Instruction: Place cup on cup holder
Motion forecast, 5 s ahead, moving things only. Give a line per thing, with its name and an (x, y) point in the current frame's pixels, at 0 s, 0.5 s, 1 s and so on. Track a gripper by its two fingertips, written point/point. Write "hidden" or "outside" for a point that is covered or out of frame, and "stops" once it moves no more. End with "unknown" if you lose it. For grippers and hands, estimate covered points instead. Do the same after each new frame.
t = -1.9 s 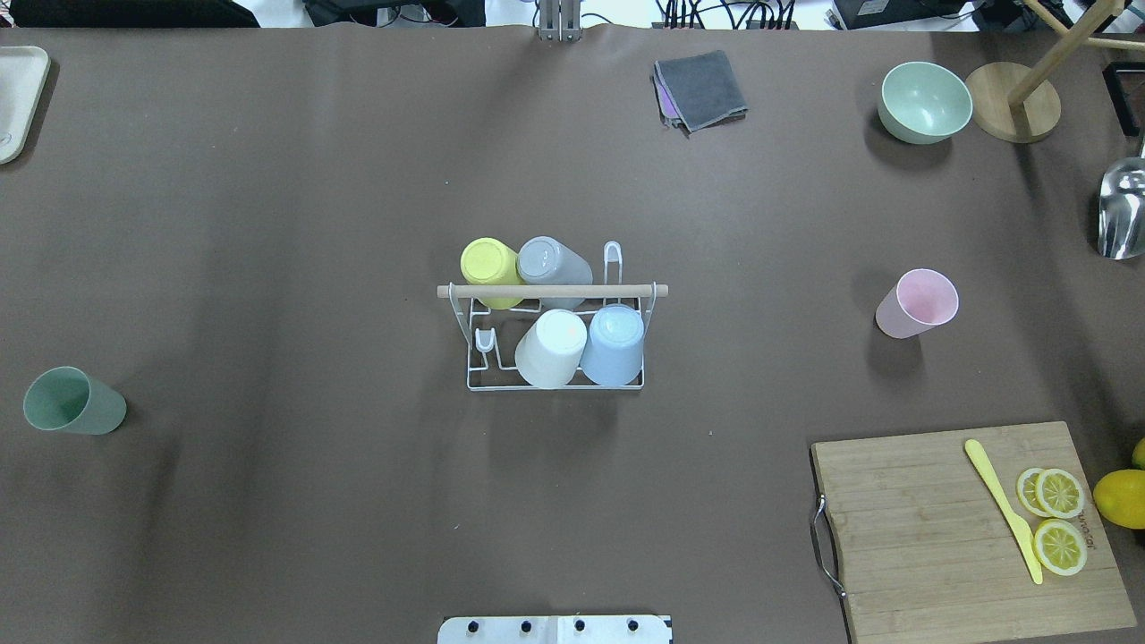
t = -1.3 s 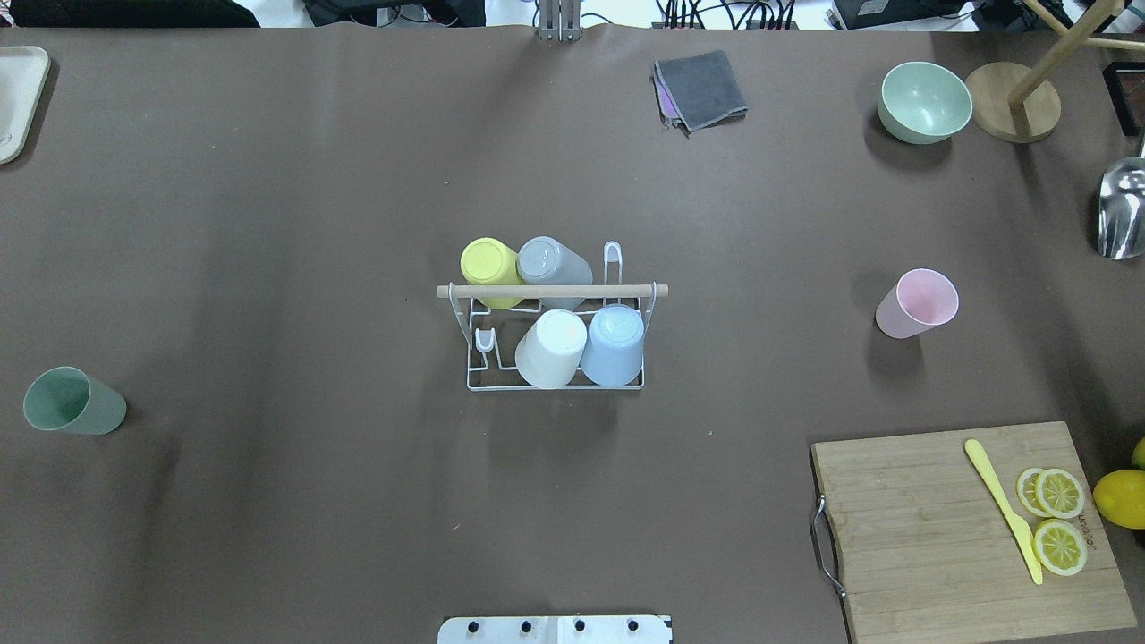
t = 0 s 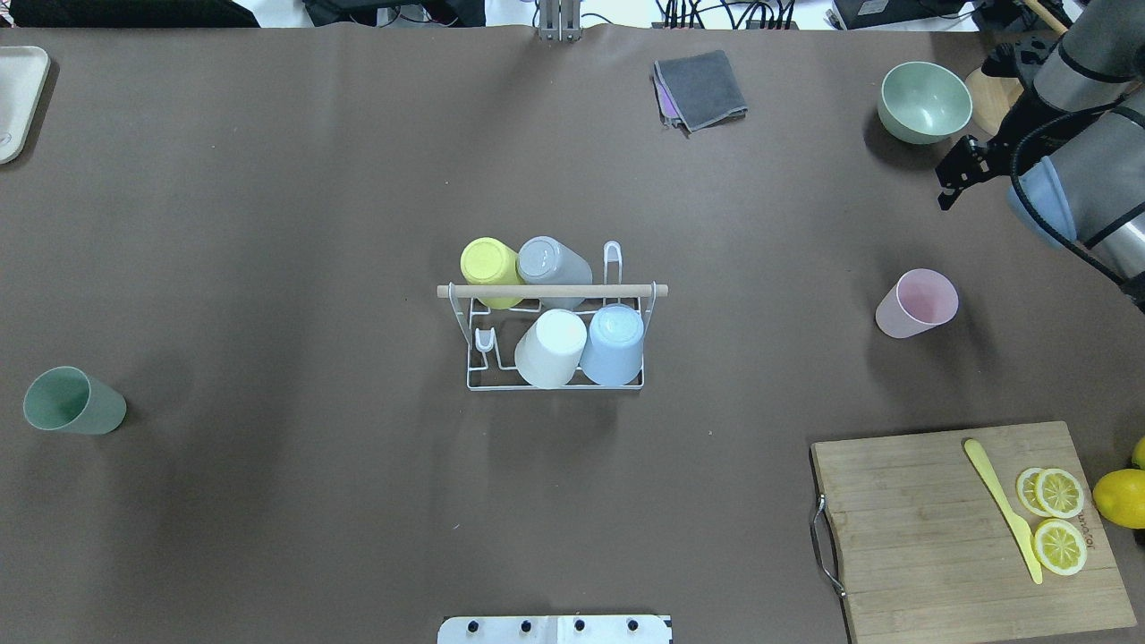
robot's left gripper: outside outside outside outside/(18, 107) outside/(60, 174) (9, 239)/(91, 236) (6, 272)/(87, 273) (20, 300)/(97, 297) (37, 333)/(111, 329) (41, 365)/(114, 363) (38, 382)/(111, 381)
robot's right gripper: (946, 204)/(1012, 203) (886, 213)/(952, 209) (862, 249)/(924, 243) (870, 266)/(931, 260) (878, 278)/(939, 272) (877, 288)/(939, 283) (878, 299)/(940, 294) (877, 309)/(935, 307) (876, 312)/(930, 310) stops

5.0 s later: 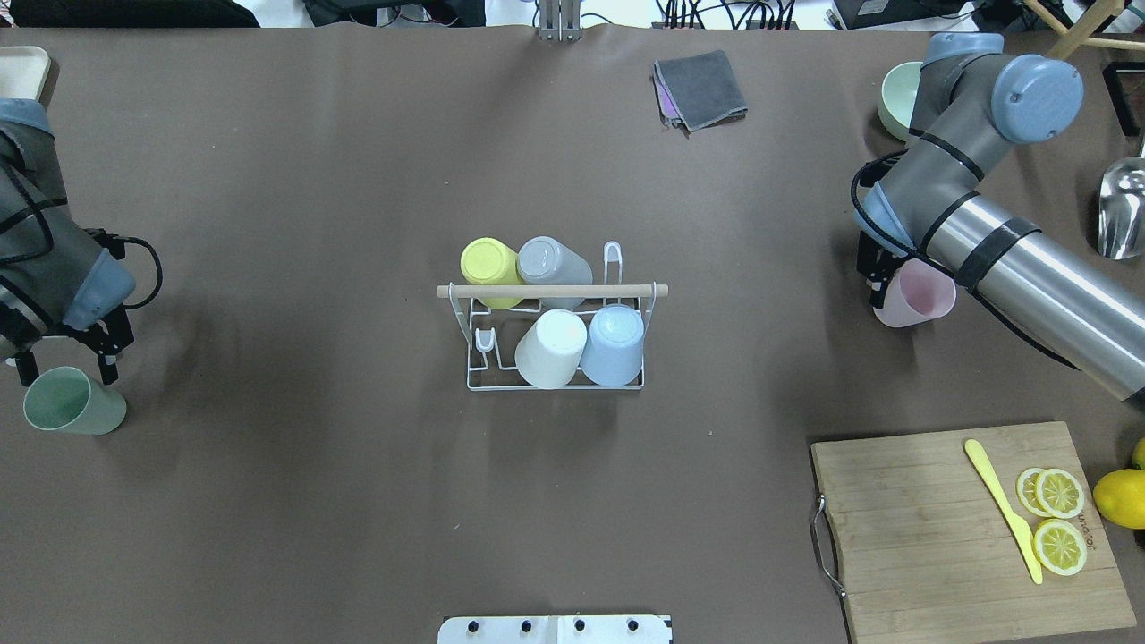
green cup: (73, 401) (73, 401) (83, 409) (78, 373) (59, 296) (74, 228) (108, 172) (120, 112) (108, 67) (142, 60) (207, 85)
pink cup: (916, 292) (916, 256) (903, 229) (871, 204) (851, 165) (855, 121) (862, 80) (843, 67) (797, 93) (749, 119) (700, 146)
robot's left gripper: (38, 383)/(111, 382) (47, 403)/(116, 402) (73, 422)/(126, 421) (79, 399)/(133, 397) (52, 309)/(107, 302) (73, 229)/(122, 219) (102, 177)/(147, 162) (122, 106)/(159, 89) (123, 58)/(150, 53) (124, 18)/(146, 29) (201, 48)/(221, 75)
robot's right gripper: (878, 305)/(923, 304) (878, 267)/(919, 265) (865, 236)/(897, 240) (836, 211)/(859, 220) (819, 160)/(829, 179) (837, 102)/(826, 117) (850, 77)/(824, 70) (837, 73)/(810, 40) (792, 106)/(770, 56) (743, 150)/(724, 95) (690, 173)/(673, 116)

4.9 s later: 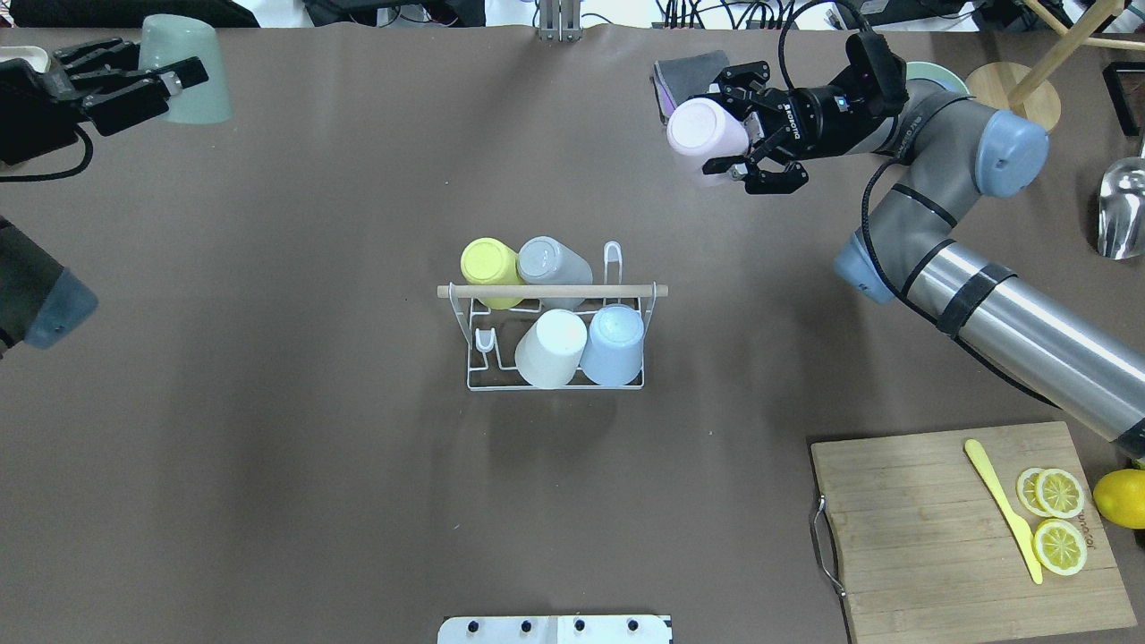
green cup: (186, 70) (279, 137) (385, 223) (457, 278) (473, 301) (478, 314) (478, 320) (481, 342) stops
pink cup: (710, 140) (665, 169) (633, 208) (614, 242) (607, 251) (606, 251) (613, 242) (614, 261) (615, 270) stops
robot's left gripper: (184, 42)/(205, 65) (272, 98)/(295, 136) (387, 201)/(419, 242) (454, 245)/(492, 285) (467, 271)/(505, 310) (471, 281)/(508, 320) (471, 287)/(508, 325) (471, 286)/(507, 325) (457, 281)/(508, 336) (425, 218)/(482, 270) (271, 58)/(343, 97)
robot's right gripper: (701, 169)/(684, 112) (657, 198)/(640, 141) (627, 238)/(607, 182) (611, 271)/(590, 216) (603, 281)/(583, 227) (601, 279)/(581, 225) (610, 268)/(590, 213) (623, 271)/(597, 198) (635, 256)/(609, 183) (675, 218)/(645, 155) (715, 141)/(689, 120)

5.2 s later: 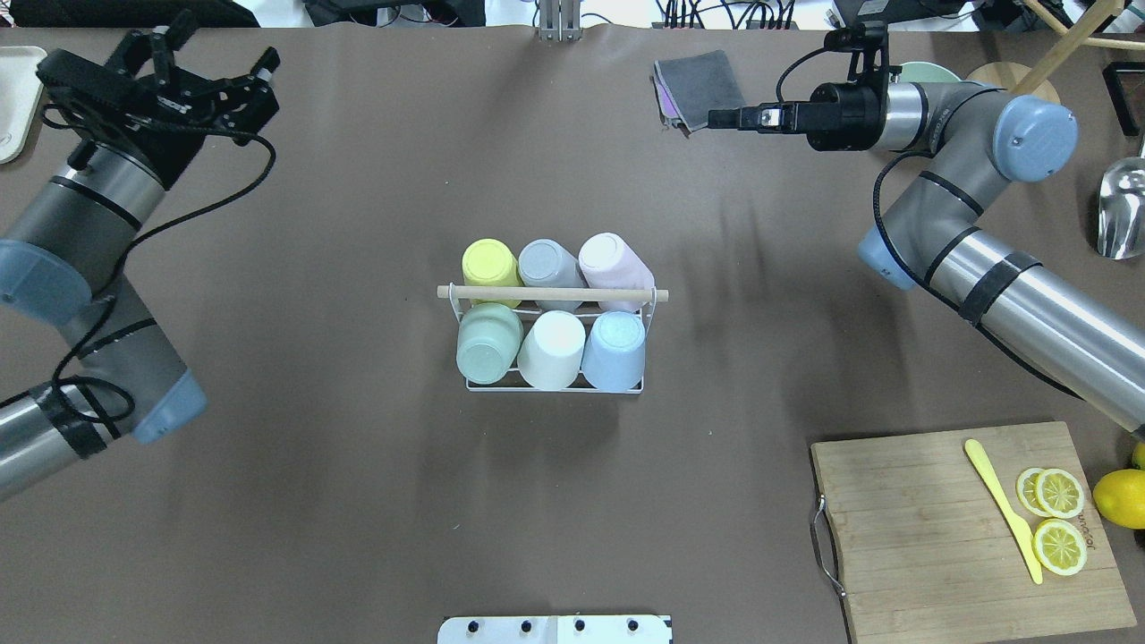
robot's left gripper: (194, 16)/(272, 51) outside outside outside outside outside outside outside outside stops
robot's right gripper: (732, 122)/(709, 121) (745, 115)/(741, 164) (733, 176)/(757, 227) (795, 248)/(842, 280) (906, 299)/(955, 302) (984, 372)/(1027, 361) (1058, 365)/(1102, 346) (1123, 314)/outside outside outside outside

